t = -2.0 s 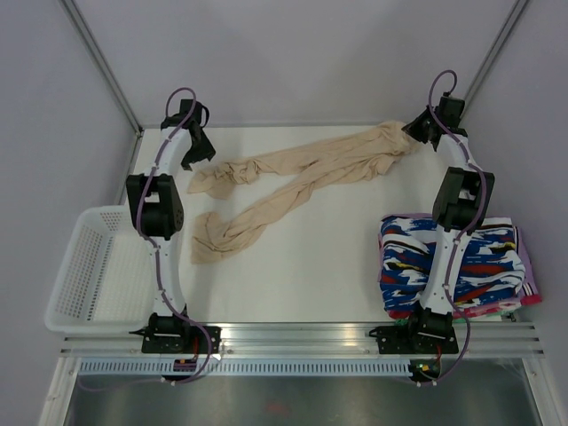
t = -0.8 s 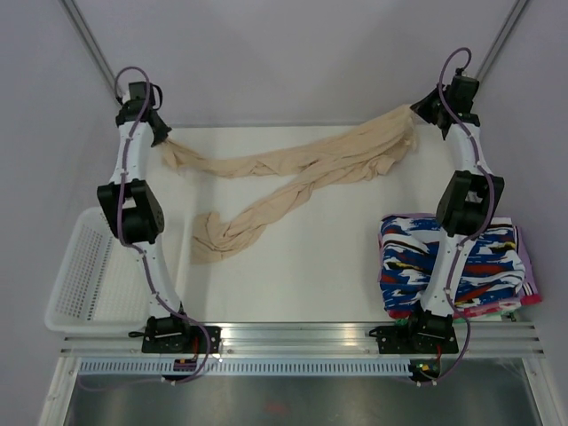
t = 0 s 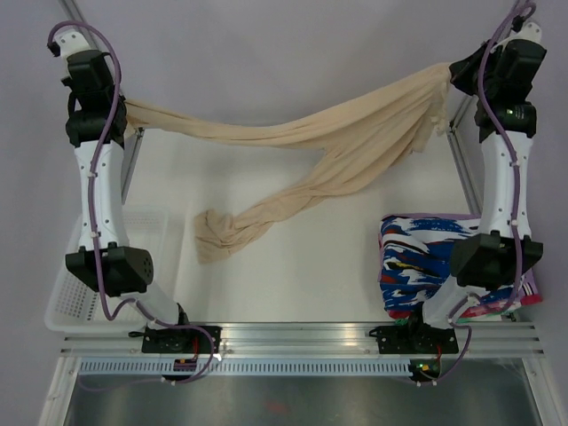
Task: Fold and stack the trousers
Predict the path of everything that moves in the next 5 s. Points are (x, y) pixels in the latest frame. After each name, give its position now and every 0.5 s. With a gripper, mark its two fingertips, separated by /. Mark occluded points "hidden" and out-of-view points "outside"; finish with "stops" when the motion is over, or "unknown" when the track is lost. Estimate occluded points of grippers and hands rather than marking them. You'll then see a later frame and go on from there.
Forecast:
beige trousers: (319, 152) (304, 199) (305, 198) (316, 179) (318, 180) (318, 180) (318, 180) (317, 178) stops
robot's left gripper: (95, 94)/(95, 94) (111, 111)/(111, 111) (159, 137)/(159, 137) (163, 115)/(163, 115) (157, 127)/(172, 116) (146, 142)/(166, 129) (148, 150)/(168, 137) (152, 159)/(171, 145) (161, 165)/(172, 150) (188, 150)/(197, 134) (191, 143)/(191, 143)
robot's right gripper: (453, 66)/(453, 66) (433, 136)/(433, 136) (411, 142)/(411, 142) (408, 135)/(408, 135) (403, 125)/(422, 137) (400, 122)/(419, 134) (392, 134)/(402, 140) (395, 135)/(395, 135) (408, 108)/(408, 108) (407, 118)/(407, 118) (407, 119)/(407, 119)

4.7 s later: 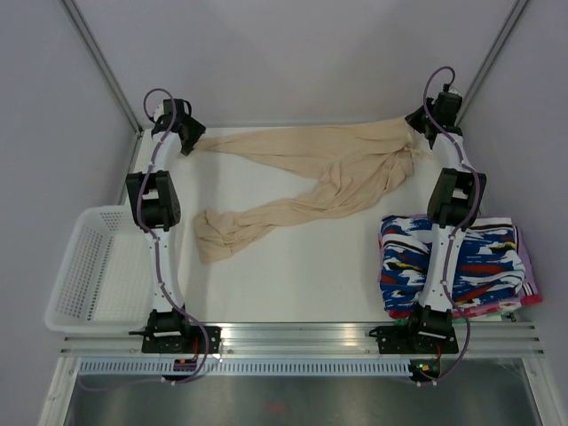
beige trousers: (317, 175) (317, 175) (316, 174) (314, 175) (313, 176) (313, 176) (313, 176) (313, 174) (304, 160) (298, 163) (298, 181)
robot's left gripper: (192, 149)/(202, 134) (188, 145)/(188, 145) (130, 149)/(130, 149) (149, 167)/(151, 165) (167, 180)/(182, 172) (162, 173)/(177, 164) (167, 174)/(176, 168) (166, 165)/(166, 165) (120, 95)/(120, 95) (86, 112)/(86, 112) (131, 145)/(131, 145)
robot's right gripper: (407, 119)/(407, 119) (407, 119)/(407, 119) (425, 110)/(425, 110) (423, 121)/(423, 121) (421, 125)/(421, 125) (418, 126)/(418, 126) (418, 127)/(418, 127) (418, 127)/(418, 127) (431, 97)/(431, 97) (461, 81)/(461, 81) (442, 126)/(442, 126)

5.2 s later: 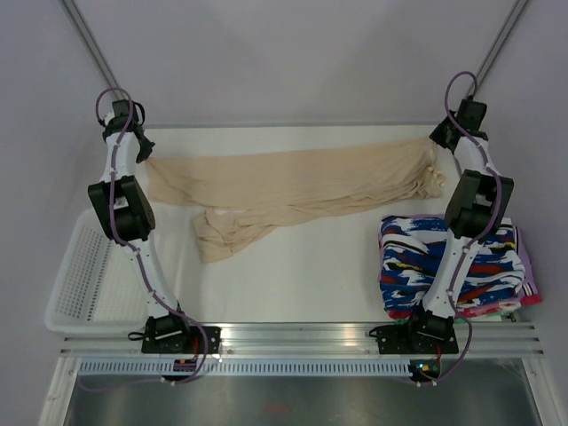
beige trousers: (296, 187) (298, 179) (298, 173) stops
robot's left gripper: (145, 158)/(145, 158) (152, 145)/(152, 145) (157, 132)/(157, 132) (156, 126)/(157, 125) (142, 117)/(156, 99) (178, 170)/(203, 162) (165, 198)/(186, 189) (195, 218)/(214, 210) (196, 241)/(210, 232) (200, 233)/(209, 226) (197, 217)/(198, 216)
robot's right gripper: (432, 136)/(432, 136) (431, 129)/(431, 129) (431, 129)/(431, 129) (428, 114)/(438, 125) (429, 92)/(449, 105) (425, 105)/(448, 118) (406, 124)/(428, 137) (401, 136)/(422, 150) (401, 140)/(422, 153) stops

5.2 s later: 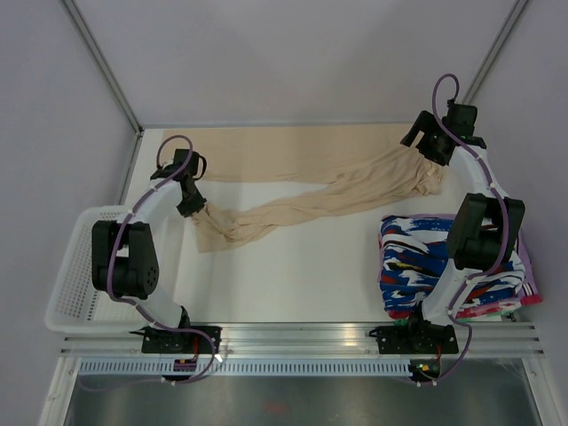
robot's left gripper: (191, 214)/(196, 212) (189, 219)/(197, 216) (187, 199)/(187, 199) (140, 173)/(140, 173) (139, 184)/(139, 184) (140, 179)/(140, 179) (141, 180)/(141, 180) (136, 179)/(136, 179) (110, 169)/(110, 169) (113, 162)/(113, 162) (129, 200)/(129, 200)
robot's right gripper: (401, 142)/(423, 155) (401, 142)/(422, 155) (400, 142)/(422, 155) (402, 142)/(424, 156) (404, 148)/(426, 162) (430, 173)/(451, 188) (425, 190)/(437, 200) (447, 204)/(447, 204) (461, 198)/(461, 198) (462, 206)/(462, 206) (460, 212)/(460, 212)

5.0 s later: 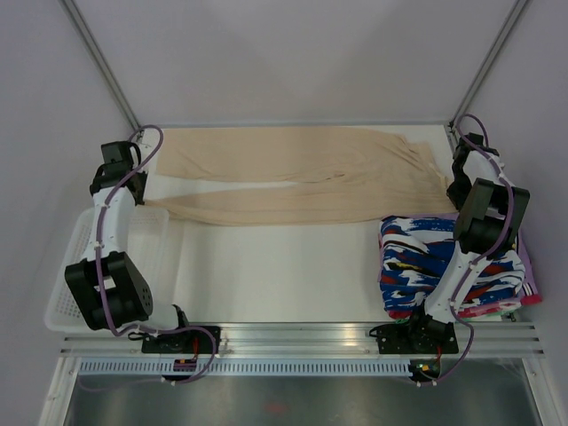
robot's left gripper: (129, 200)/(129, 200) (115, 200)/(117, 200) (86, 140)/(116, 136) (149, 191)/(170, 185) (143, 197)/(164, 192) (149, 204)/(164, 200) (154, 197)/(154, 197) (142, 169)/(142, 169) (134, 168)/(147, 164) (147, 172)/(167, 157) (167, 176)/(188, 161)
robot's right gripper: (460, 212)/(460, 212) (462, 212)/(462, 212) (461, 211)/(461, 211) (458, 213)/(458, 213) (456, 213)/(456, 213) (456, 213)/(456, 213) (456, 213)/(456, 213) (456, 214)/(456, 214) (454, 213)/(454, 214) (445, 185)/(462, 207) (437, 160)/(453, 183)

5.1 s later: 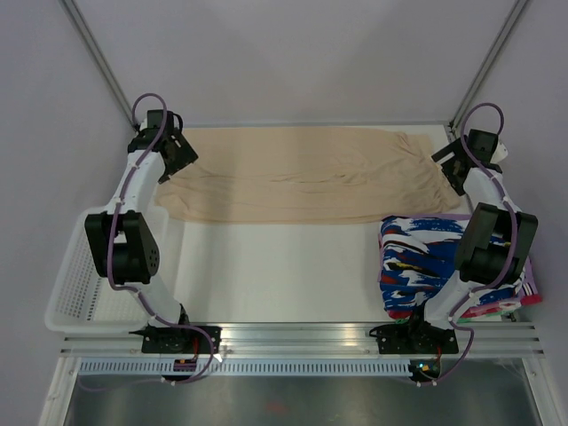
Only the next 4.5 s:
robot's left gripper: (168, 177)/(189, 162) (163, 185)/(189, 169) (167, 189)/(193, 174) (165, 211)/(188, 192) (169, 180)/(187, 163) (155, 207)/(168, 188) (155, 209)/(163, 195) (164, 207)/(164, 207) (155, 197)/(155, 197) (146, 180)/(146, 180)
robot's right gripper: (436, 161)/(451, 183) (418, 150)/(436, 170) (413, 147)/(432, 165) (409, 153)/(429, 172) (405, 160)/(423, 178) (405, 165)/(423, 184) (429, 184)/(444, 206) (437, 190)/(451, 213) (439, 197)/(451, 217) (453, 196)/(453, 196)

